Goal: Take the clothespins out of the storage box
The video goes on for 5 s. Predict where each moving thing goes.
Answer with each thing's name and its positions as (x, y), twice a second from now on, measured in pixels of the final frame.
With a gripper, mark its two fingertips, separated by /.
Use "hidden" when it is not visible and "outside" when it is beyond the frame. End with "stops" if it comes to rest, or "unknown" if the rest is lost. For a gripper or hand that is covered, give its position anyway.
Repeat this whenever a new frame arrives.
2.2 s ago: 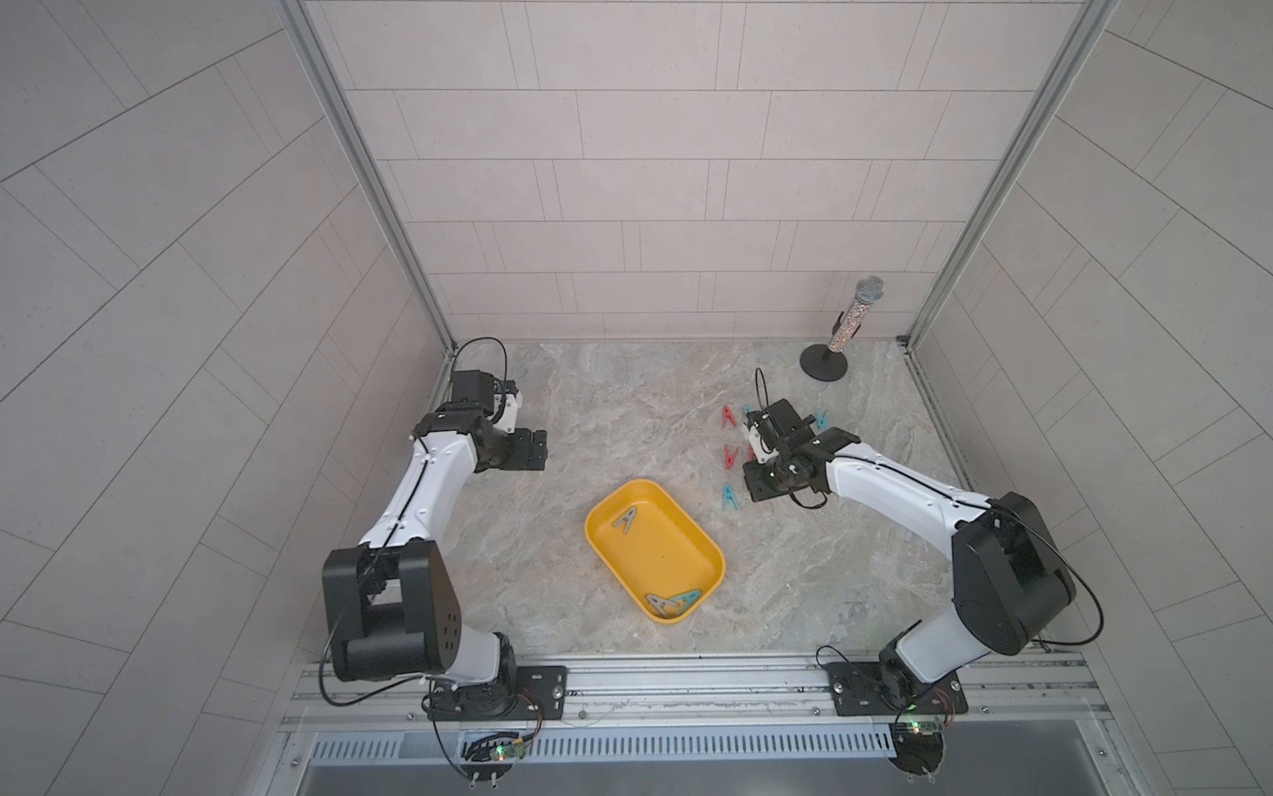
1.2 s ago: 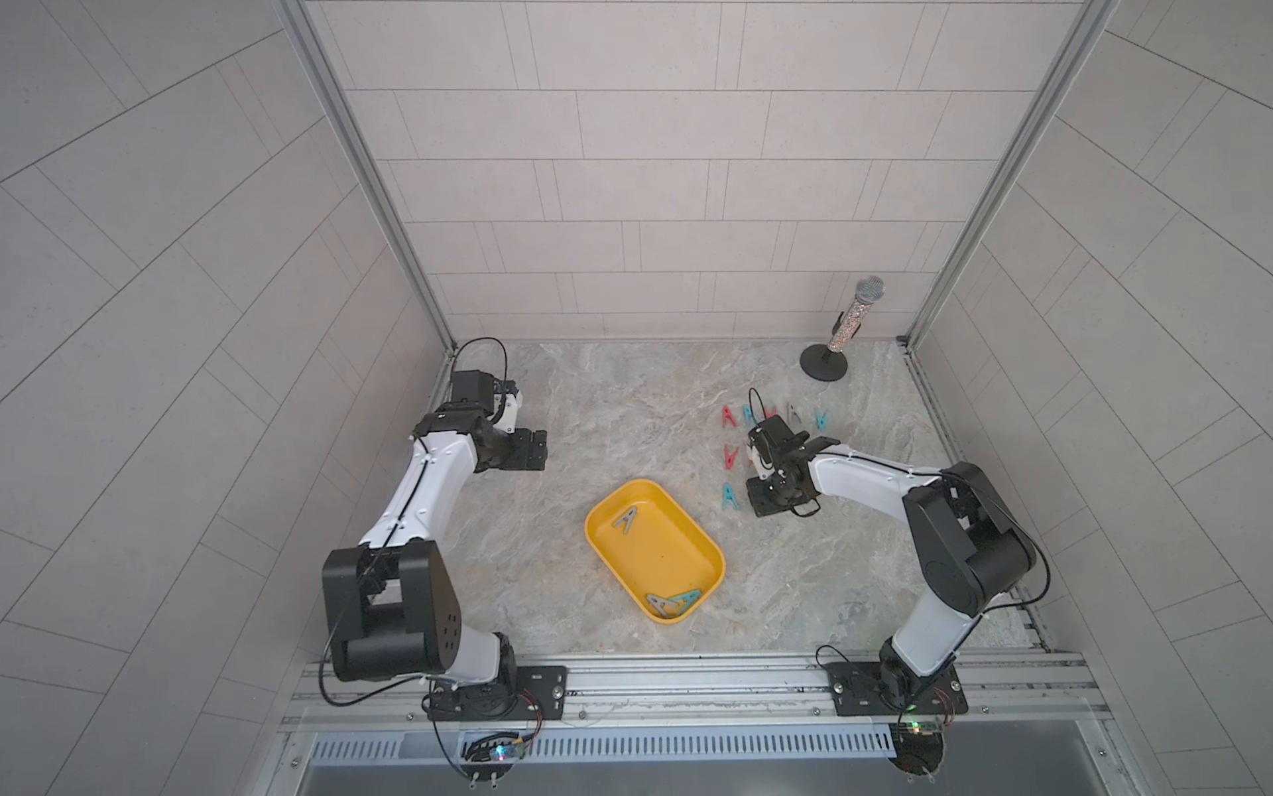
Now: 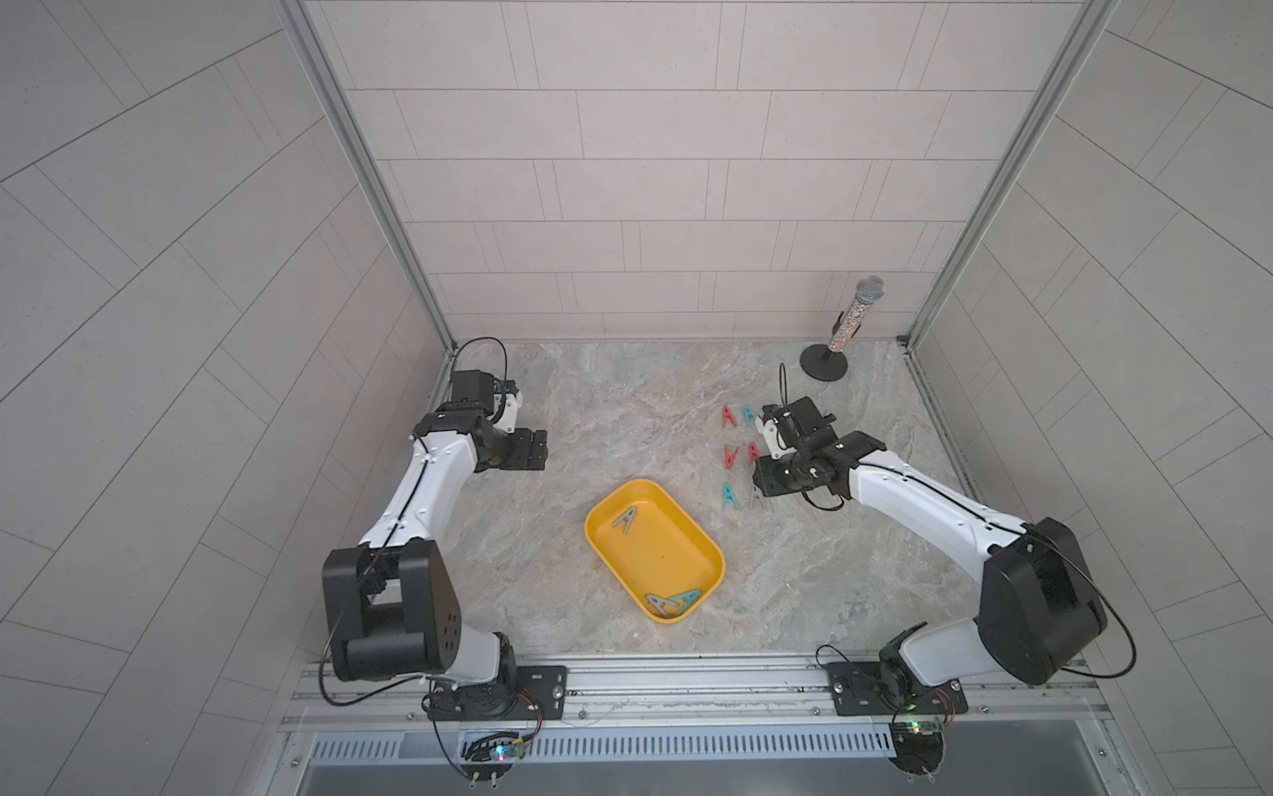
grey clothespin: (627, 517) (627, 517) hidden hidden hidden hidden hidden hidden hidden (642, 515) (662, 502)
right gripper: (760, 490)/(754, 472) (720, 497)/(712, 480) (681, 513)/(672, 496) (642, 529)/(633, 513) (625, 534)/(615, 518) (626, 532)/(616, 517) (625, 527)/(620, 519) (631, 527)/(627, 521) (639, 529)/(635, 523) (648, 527)/(644, 520) (672, 513)/(668, 505)

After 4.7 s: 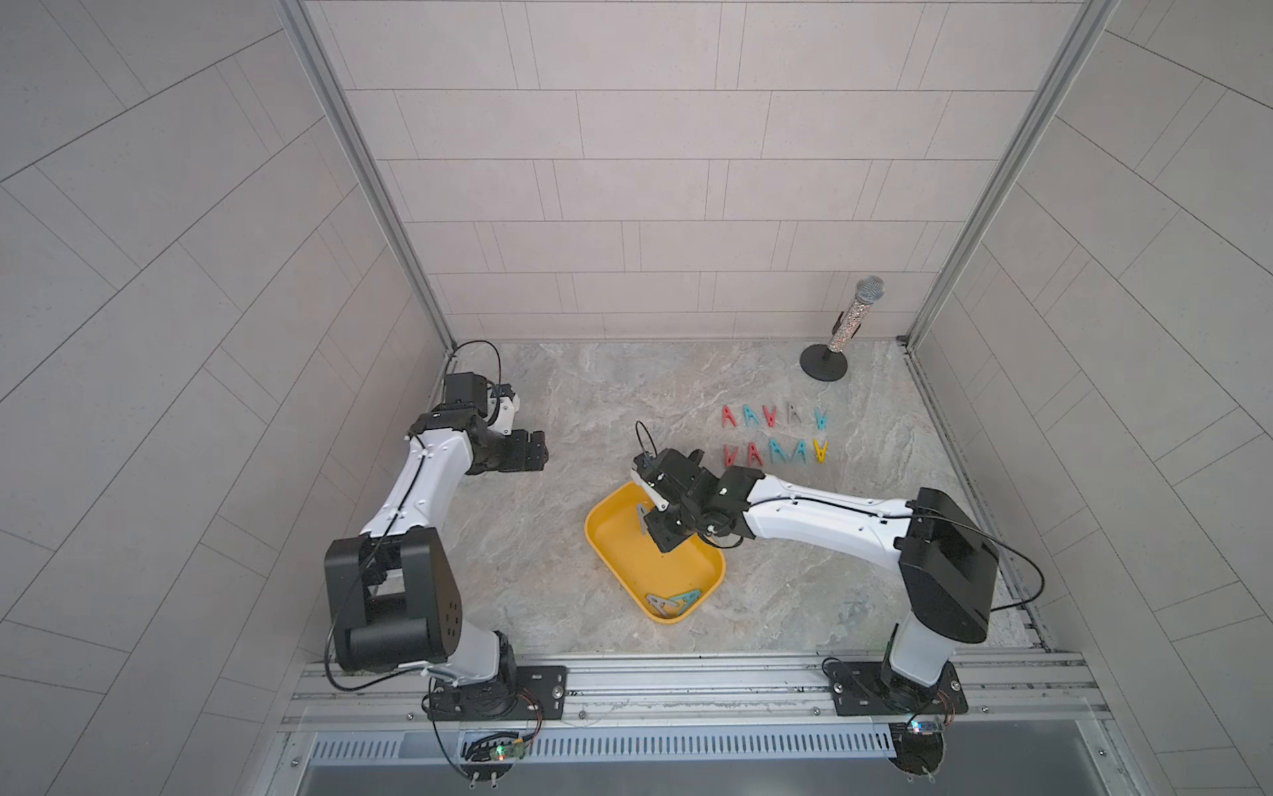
grey clothespin: (642, 515) (674, 494) hidden hidden hidden hidden hidden hidden (784, 494) hidden hidden
left gripper: (545, 466)/(545, 436) (555, 468)/(555, 440) (567, 474)/(567, 446) (563, 476)/(563, 446) (562, 476)/(562, 446) (561, 476)/(561, 446) (561, 476)/(561, 446) (561, 476)/(561, 446) (561, 476)/(561, 446) (577, 492)/(587, 466) (605, 511)/(622, 494)
right gripper: (652, 525)/(648, 517) (684, 505)/(680, 497) (742, 492)/(740, 484) (782, 501)/(782, 494) (786, 504)/(786, 496) (788, 504)/(788, 496) (782, 499)/(782, 492) (782, 497)/(782, 484) (782, 492)/(782, 474) (750, 496)/(744, 478) (750, 497)/(744, 479)

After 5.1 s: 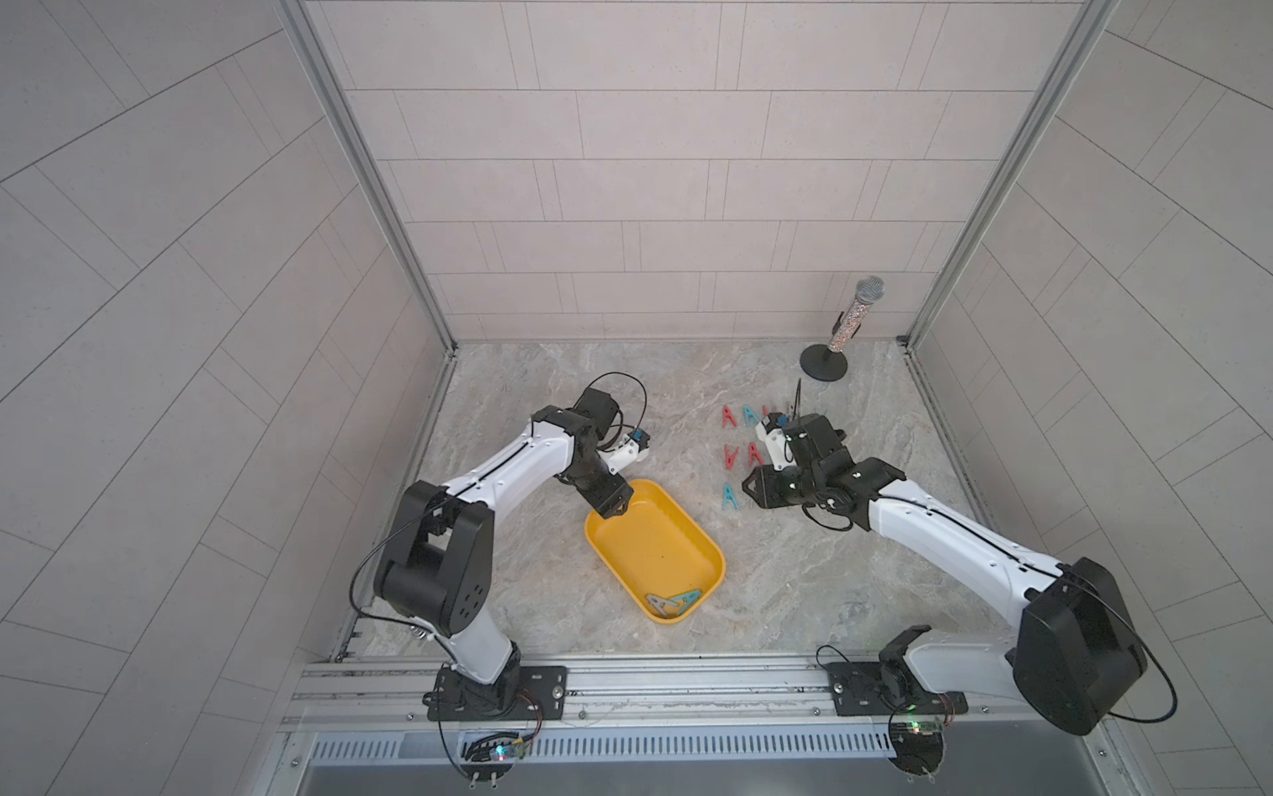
teal clothespin: (686, 597) (686, 597) (686, 597) (685, 600) (679, 594) (656, 547) (637, 509) (640, 509) (642, 509) hidden hidden
grey clothespin: (660, 603) (660, 603) (660, 603) (660, 605) (656, 598) (632, 556) (613, 521) stops
left gripper: (611, 515)/(629, 499) (611, 515)/(629, 497) (609, 511)/(625, 497) (612, 516)/(623, 507) (614, 518)/(622, 514) (610, 513)/(618, 508) (602, 505)/(610, 497) (576, 480)/(587, 463) (551, 456)/(565, 430) (533, 474)/(537, 444) (527, 472)/(531, 442)
right gripper: (750, 497)/(744, 480) (750, 497)/(744, 480) (750, 497)/(744, 480) (749, 499)/(743, 481) (748, 499)/(742, 482) (747, 499)/(741, 482) (740, 501)/(733, 484) (710, 510)/(701, 494) (680, 519)/(668, 503) (634, 537)/(621, 519) (633, 531)/(619, 515)

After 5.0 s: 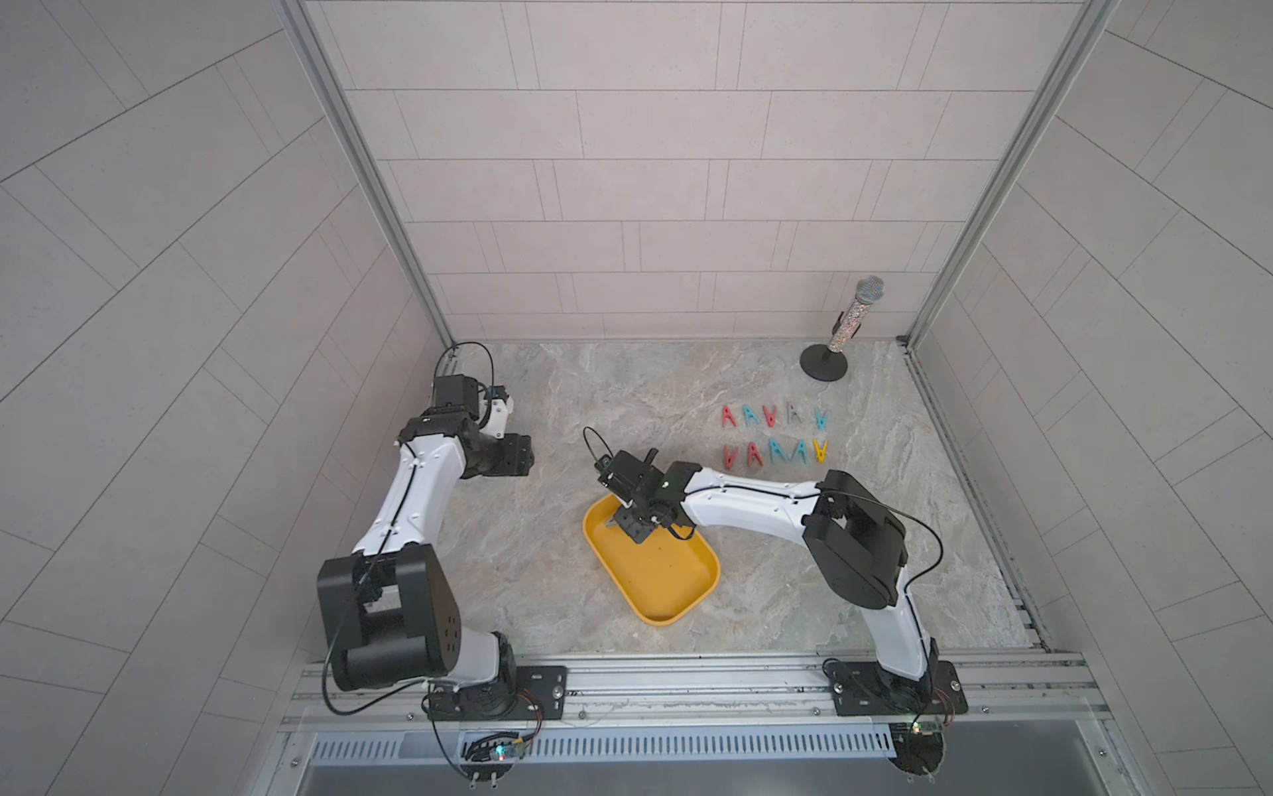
left gripper: (527, 472)/(531, 442) (527, 472)/(531, 442) (527, 472)/(531, 442) (530, 472)/(532, 442) (533, 473)/(535, 442) (535, 474)/(537, 442) (547, 475)/(549, 447) stops
right gripper: (633, 531)/(619, 515) (634, 527)/(621, 513) (631, 521)/(624, 513) (636, 520)/(630, 513) (645, 521)/(639, 513) (654, 521)/(648, 513) (706, 508)/(702, 500) (762, 502)/(760, 494) (798, 498)/(797, 490) stops

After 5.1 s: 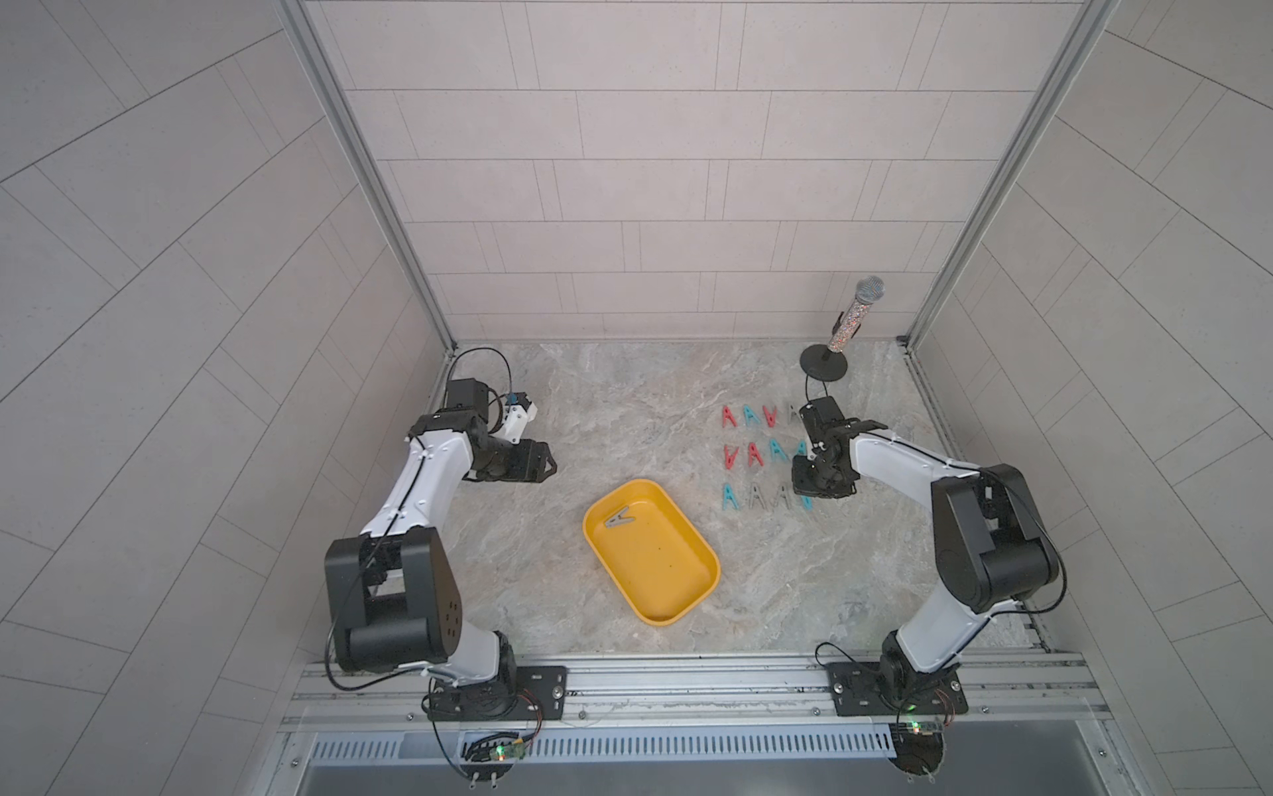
left gripper: (549, 478)/(551, 450) (547, 477)/(549, 449) (546, 476)/(548, 448) (539, 475)/(540, 446) (520, 474)/(518, 444) stops
right gripper: (800, 490)/(798, 482) (800, 482)/(799, 469) (801, 474)/(801, 457) (782, 477)/(778, 458) (724, 497)/(713, 480) (665, 518)/(653, 503) (629, 533)/(615, 519) stops

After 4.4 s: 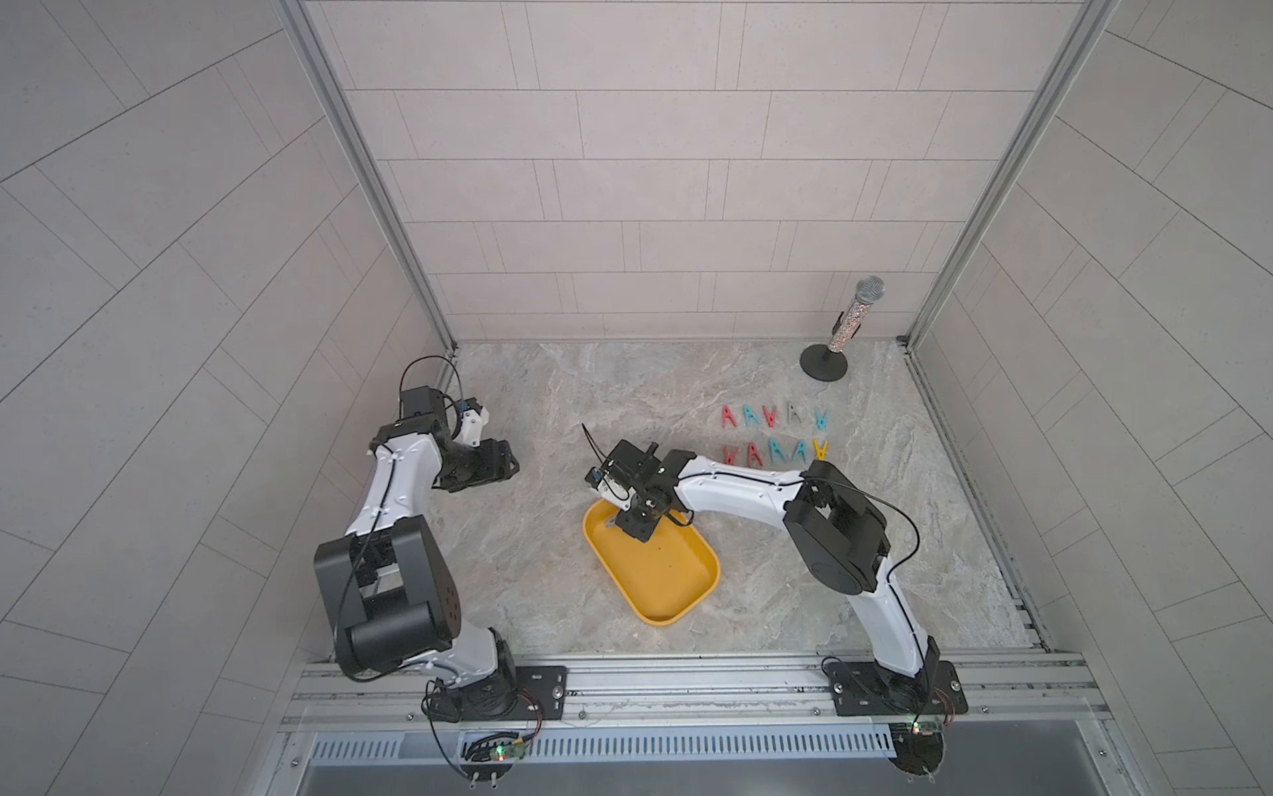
grey clothespin: hidden hidden hidden hidden (636, 509) (666, 494) hidden hidden hidden hidden hidden
left gripper: (513, 476)/(509, 446) (513, 476)/(509, 446) (513, 476)/(509, 446) (513, 476)/(509, 446) (517, 476)/(513, 446) (553, 478)/(553, 450) (565, 483)/(568, 456) stops
right gripper: (627, 525)/(619, 517) (629, 527)/(622, 520) (632, 528)/(626, 522) (636, 529)/(631, 523) (648, 521)/(642, 513) (674, 511)/(668, 503) (739, 500)/(736, 492) (804, 496)/(804, 488) (824, 497)/(824, 490) (820, 492)/(820, 484) (815, 491)/(815, 482)

